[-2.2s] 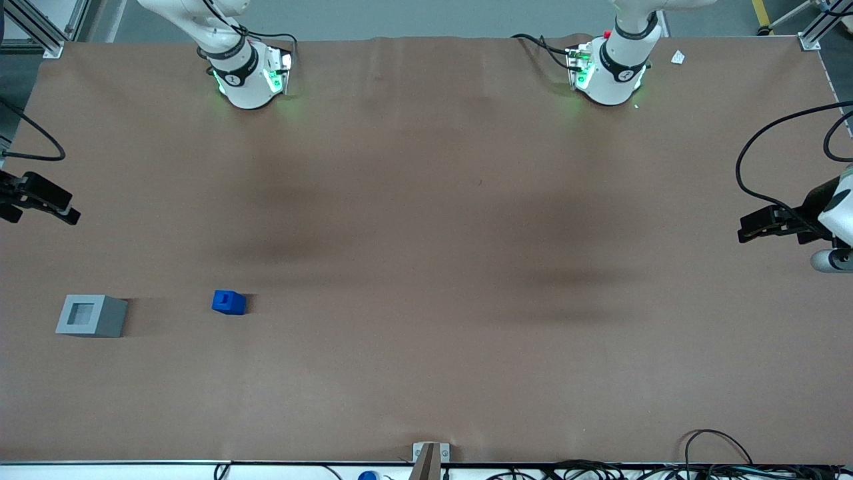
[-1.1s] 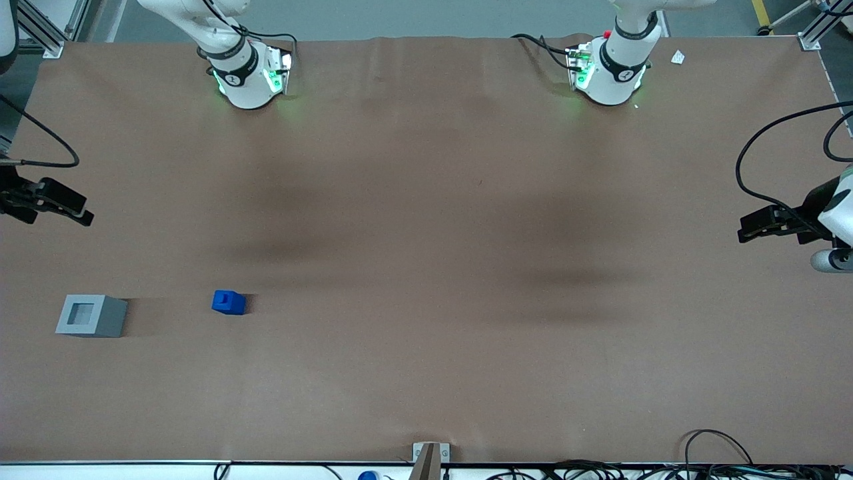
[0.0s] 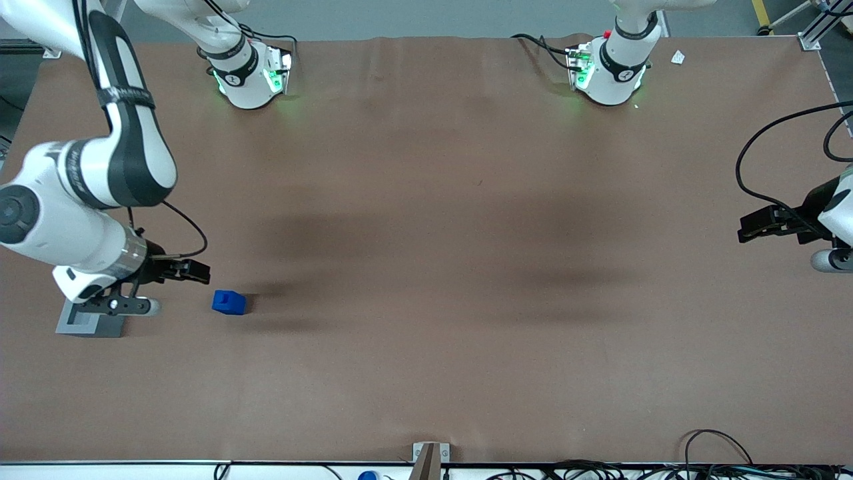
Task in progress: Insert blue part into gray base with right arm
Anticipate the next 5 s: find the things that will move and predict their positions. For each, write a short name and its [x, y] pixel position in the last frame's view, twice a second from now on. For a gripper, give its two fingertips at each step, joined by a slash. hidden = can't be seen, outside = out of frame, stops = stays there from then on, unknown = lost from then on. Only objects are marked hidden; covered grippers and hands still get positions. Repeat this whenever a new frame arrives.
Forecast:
blue part: [229, 303] [229, 303] [229, 303] [229, 303] [229, 303] [209, 306] [164, 310] [112, 308] [81, 306] [74, 308] [66, 310]
gripper: [167, 279]/[207, 280] [188, 289]/[225, 290] [200, 294]/[236, 296] [207, 298]/[242, 299] [213, 300]/[238, 301] [211, 307]/[229, 308] [153, 309]/[173, 311] [95, 307]/[116, 309] [65, 303]/[87, 304] [59, 306]/[80, 306] [50, 310]/[71, 310]

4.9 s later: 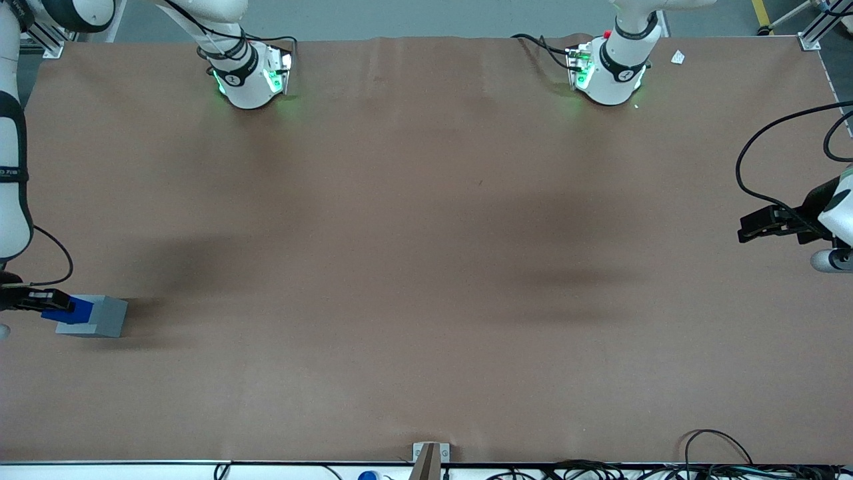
gripper: [52, 309]/[74, 309] [48, 312]/[70, 312] [46, 310]/[67, 311] [50, 310]/[70, 311] [54, 310]/[74, 311] [55, 310]/[75, 311] [55, 312]/[76, 313] [39, 316]/[78, 316] [35, 297]/[81, 295] [60, 257]/[108, 256] [53, 205]/[102, 204]

